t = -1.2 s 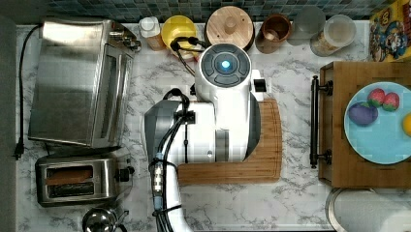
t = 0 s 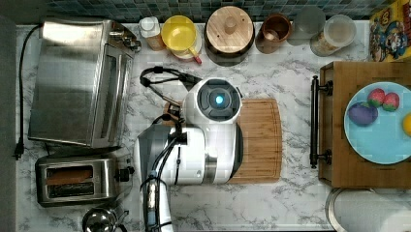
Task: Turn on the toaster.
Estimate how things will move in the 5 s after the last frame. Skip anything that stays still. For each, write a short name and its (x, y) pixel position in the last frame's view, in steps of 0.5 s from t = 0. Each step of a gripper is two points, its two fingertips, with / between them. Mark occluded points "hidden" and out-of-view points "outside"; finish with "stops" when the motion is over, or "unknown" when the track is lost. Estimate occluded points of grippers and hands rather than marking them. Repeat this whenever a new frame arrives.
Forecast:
gripper: (193, 118)/(188, 116) (170, 135)/(164, 134) (149, 151)/(142, 151) (137, 160)/(131, 161) (128, 173)/(122, 174) (120, 176)/(115, 177) (127, 174)/(122, 175) (132, 172)/(126, 172) (132, 173)/(126, 173) (135, 167)/(130, 168) (135, 167)/(130, 167)

